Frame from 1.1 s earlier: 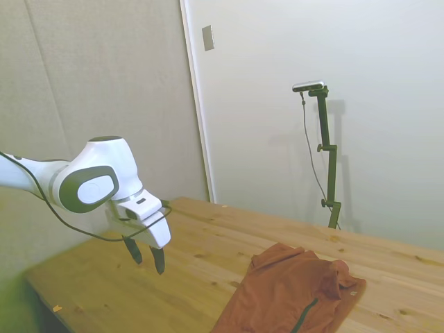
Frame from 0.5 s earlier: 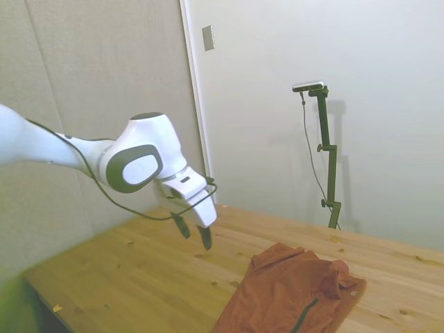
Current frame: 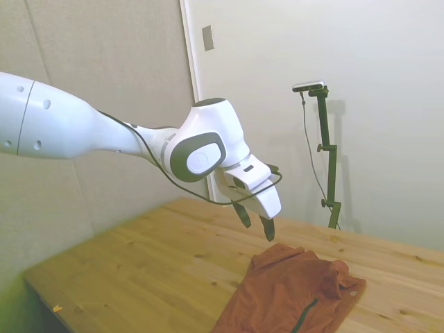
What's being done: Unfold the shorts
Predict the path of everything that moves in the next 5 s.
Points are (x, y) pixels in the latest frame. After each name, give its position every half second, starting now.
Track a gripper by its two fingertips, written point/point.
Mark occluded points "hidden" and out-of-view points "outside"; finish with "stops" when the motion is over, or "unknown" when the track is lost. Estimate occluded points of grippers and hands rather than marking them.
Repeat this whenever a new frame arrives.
rust-brown shorts: (289, 293) (289, 293) (289, 293) (289, 293) (289, 293) (289, 293) (289, 293) (288, 290) (280, 284) (267, 280) (262, 279)
gripper: (272, 237)/(252, 225) (329, 250)/(307, 230) (351, 286)/(330, 261) (342, 288)/(323, 263) (341, 286)/(324, 263) (338, 283)/(328, 269) (335, 276)/(332, 273) (314, 242)/(314, 242) (260, 221)/(260, 221) (219, 207)/(219, 207) (211, 220)/(211, 220)

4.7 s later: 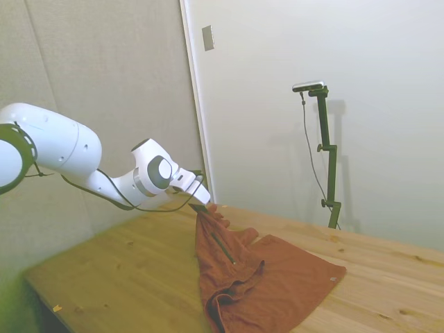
rust-brown shorts: (262, 278) (262, 279) (262, 280) (262, 280) (262, 280) (262, 280) (262, 280) (262, 280) (261, 279) (257, 279) (246, 280)
gripper: (209, 214)/(209, 214) (210, 216)/(208, 216) (219, 201)/(210, 201) (255, 236)/(232, 235) (273, 259)/(246, 257) (271, 266)/(244, 263) (267, 264)/(250, 262) (260, 258)/(255, 258) (249, 246)/(249, 246) (189, 231)/(189, 231) (153, 259)/(153, 259)

